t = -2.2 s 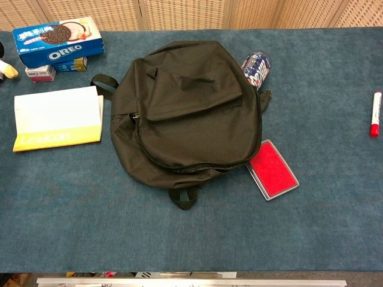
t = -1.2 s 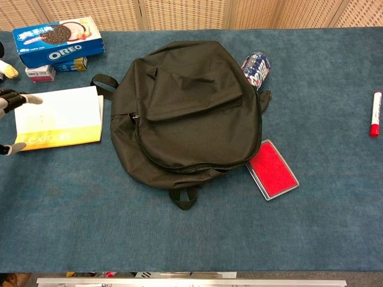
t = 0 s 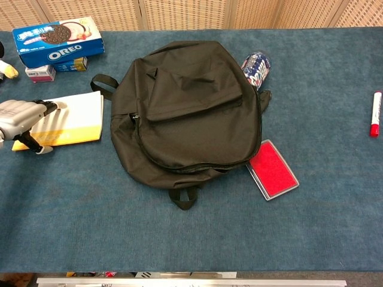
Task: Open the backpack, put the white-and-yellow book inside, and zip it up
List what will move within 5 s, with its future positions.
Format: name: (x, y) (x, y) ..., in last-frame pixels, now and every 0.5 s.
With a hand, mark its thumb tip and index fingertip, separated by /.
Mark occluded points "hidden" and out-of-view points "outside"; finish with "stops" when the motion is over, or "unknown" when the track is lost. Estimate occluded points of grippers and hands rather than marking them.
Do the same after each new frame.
white-and-yellow book: (59, 121) (59, 120) (59, 115) (61, 106) (63, 99) (62, 95) (53, 89) (45, 80) (47, 94) (42, 101) (35, 106)
left robot hand: (52, 149)/(66, 106) (51, 148)/(64, 106) (51, 140)/(61, 103) (51, 127)/(60, 100) (51, 113)/(57, 98) (49, 102)/(52, 94) (38, 88)/(39, 81) (19, 74)/(21, 66) (11, 87)/(13, 79) outside outside
right robot hand: outside outside outside outside outside outside outside outside (327, 139)/(299, 79) (287, 154)/(259, 103) (238, 174)/(208, 132)

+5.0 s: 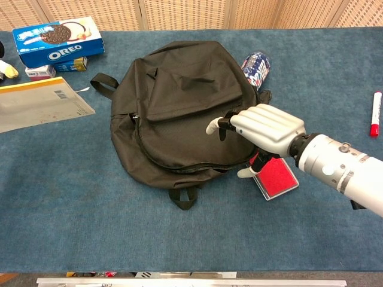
white-and-yellow book: (35, 106) (33, 105) (32, 105) (30, 104) (28, 103) (27, 103) (28, 101) (36, 97) (54, 97) (84, 101) (112, 107)
black backpack: (186, 116) (186, 116) (185, 115) (185, 115) (185, 116) (185, 116) (186, 116) (188, 113) (189, 107) (186, 102) (183, 101)
left robot hand: outside outside outside outside outside outside outside outside (9, 91)/(14, 80) (46, 92)/(50, 83) (81, 97)/(86, 88)
right robot hand: (238, 174)/(208, 132) (225, 170)/(197, 130) (218, 165)/(192, 132) (211, 135)/(195, 126) (209, 123)/(200, 121) (213, 111)/(205, 110) (228, 71)/(219, 71) (228, 33)/(220, 34) (203, 9)/(196, 12) (178, 1)/(170, 4) (163, 2)/(154, 7)

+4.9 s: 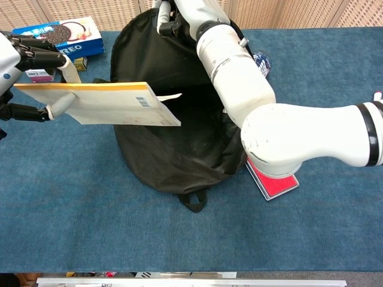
white-and-yellow book: (105, 105) (138, 117) (164, 117) (176, 108) (182, 105) (179, 109) (180, 114) (182, 104) (175, 97) (173, 94) (177, 102)
black backpack: (184, 102) (181, 99) (176, 96) (175, 96) (175, 96) (174, 96) (173, 95) stops
left robot hand: (74, 94)/(78, 85) (113, 108)/(116, 99) (138, 110)/(141, 102) (157, 101)/(161, 93) (164, 101)/(167, 93) (158, 107)/(161, 100) (161, 109)/(162, 102) (160, 96)/(160, 89) (153, 92)/(152, 85) (155, 92)/(153, 85) (164, 106)/(163, 99)
right robot hand: (165, 3)/(156, 8) (155, 0)/(147, 3) (151, 0)/(144, 1) stops

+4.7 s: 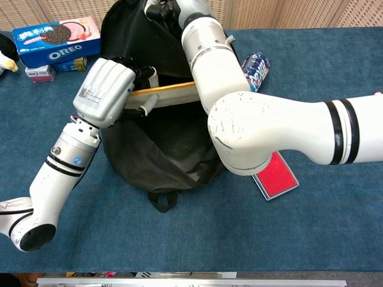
white-and-yellow book: (174, 96) (180, 107) (182, 103) (178, 99) (173, 95) (170, 93) (169, 97) (169, 98) (167, 99) (167, 103) (167, 108)
black backpack: (170, 95) (170, 95) (170, 95) (170, 95) (170, 95) (170, 95) (171, 95) (172, 95) (171, 97) (171, 105) (170, 113)
left robot hand: (157, 95)/(155, 88) (170, 116)/(170, 108) (175, 114)/(180, 105) (173, 107)/(178, 98) (166, 108)/(174, 94) (163, 108)/(172, 86) (159, 115)/(173, 81) (134, 128)/(152, 88) (102, 128)/(118, 86) (73, 124)/(85, 78) (54, 119)/(61, 71)
right robot hand: (152, 0)/(145, 0) (151, 0)/(145, 0) (152, 0)/(146, 0) (153, 0)/(147, 0) (153, 0)/(146, 0) (152, 0)/(146, 1) (157, 0)/(150, 1) (160, 0)/(153, 0) (162, 1)/(154, 2) (153, 18)/(143, 20) (138, 61)/(135, 42)

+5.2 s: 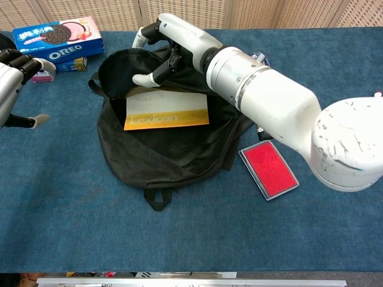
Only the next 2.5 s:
left robot hand: (48, 117)/(55, 69) (39, 112)/(43, 62) (33, 110)/(35, 59) (34, 112)/(35, 61) (28, 111)/(29, 59) (17, 120)/(20, 71)
right robot hand: (133, 79)/(134, 49) (148, 94)/(142, 46) (157, 95)/(143, 36) (177, 106)/(155, 29) (224, 83)/(212, 4) (318, 81)/(308, 21)

